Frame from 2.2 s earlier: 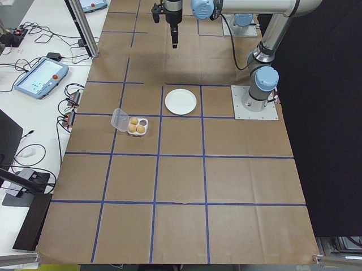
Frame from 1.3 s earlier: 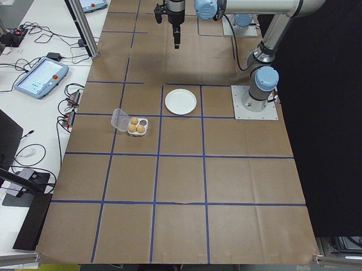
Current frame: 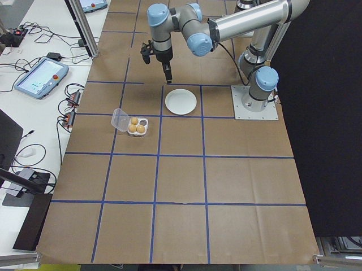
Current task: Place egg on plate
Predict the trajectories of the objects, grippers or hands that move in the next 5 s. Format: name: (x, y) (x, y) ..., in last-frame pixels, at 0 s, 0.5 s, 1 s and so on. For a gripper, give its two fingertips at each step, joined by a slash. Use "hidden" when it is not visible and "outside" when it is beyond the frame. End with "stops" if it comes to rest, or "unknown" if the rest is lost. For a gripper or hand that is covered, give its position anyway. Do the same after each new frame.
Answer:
brown egg: (141, 129) (141, 129) (141, 129) (141, 129) (141, 129) (141, 129) (141, 129) (141, 129) (143, 126) (148, 120) (152, 115)
robot's left gripper: (168, 89)/(165, 77) (157, 115)/(153, 103) (146, 132)/(145, 119) (142, 136)/(142, 122) (142, 137)/(142, 123) (141, 137)/(141, 125) (141, 136)/(141, 126) (142, 134)/(142, 129) (142, 131)/(142, 130) (142, 128)/(142, 128) (153, 116)/(153, 116)

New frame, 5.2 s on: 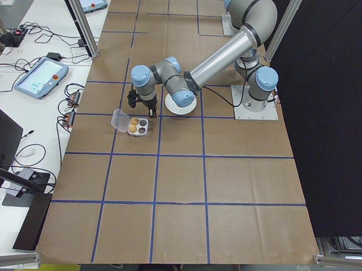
brown egg: (153, 113) (163, 111) (173, 108) stops
robot's left gripper: (160, 110)/(160, 110) (181, 107)/(179, 95) (177, 108)/(174, 95) (155, 115)/(152, 102) (146, 120)/(135, 110) (144, 124)/(129, 120) (142, 129)/(127, 128) (139, 129)/(124, 128) (140, 129)/(126, 128) (139, 130)/(130, 129) (136, 129)/(132, 129)

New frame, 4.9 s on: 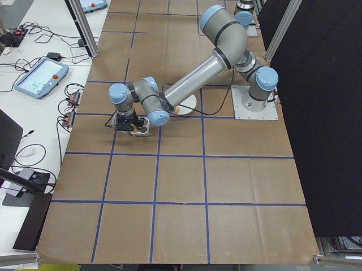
brown egg: (134, 129) (134, 125) (135, 120) (145, 107) (160, 94) (168, 97) (175, 100) (172, 102) stops
robot's left gripper: (137, 129)/(132, 129) (133, 126)/(131, 126) (135, 120)/(133, 119) (149, 102)/(147, 102) (167, 92)/(165, 91) (177, 92)/(169, 91) (182, 98)/(170, 97) (173, 99)/(161, 95) (155, 114)/(147, 104) (141, 125)/(137, 113) (138, 126)/(137, 114)

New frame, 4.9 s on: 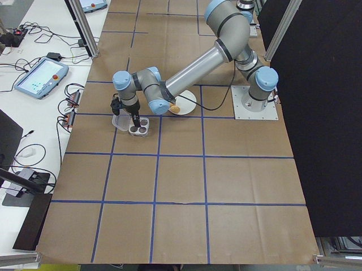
brown egg: (135, 120) (135, 120) (135, 120) (135, 120) (135, 118) (136, 116) (147, 109) (165, 99) (182, 89) (181, 94) (179, 96)
robot's left gripper: (139, 127)/(137, 114) (136, 127)/(136, 115) (136, 126)/(136, 118) (137, 123)/(136, 120) (136, 122)/(136, 120) (135, 119)/(135, 118) (147, 109)/(147, 108) (170, 92)/(170, 91) (184, 87)/(184, 86) (183, 97)/(180, 90) (183, 99)/(178, 87)

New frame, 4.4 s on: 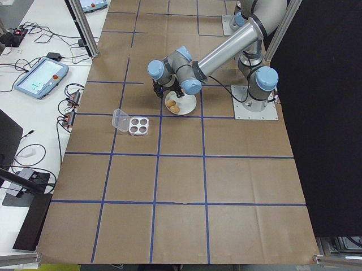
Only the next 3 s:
robot's left gripper: (183, 96)/(181, 90) (183, 99)/(178, 87) (178, 95)/(173, 82) (160, 70)/(159, 57) (155, 51)/(156, 39) (157, 47)/(158, 35) (156, 46)/(156, 35)

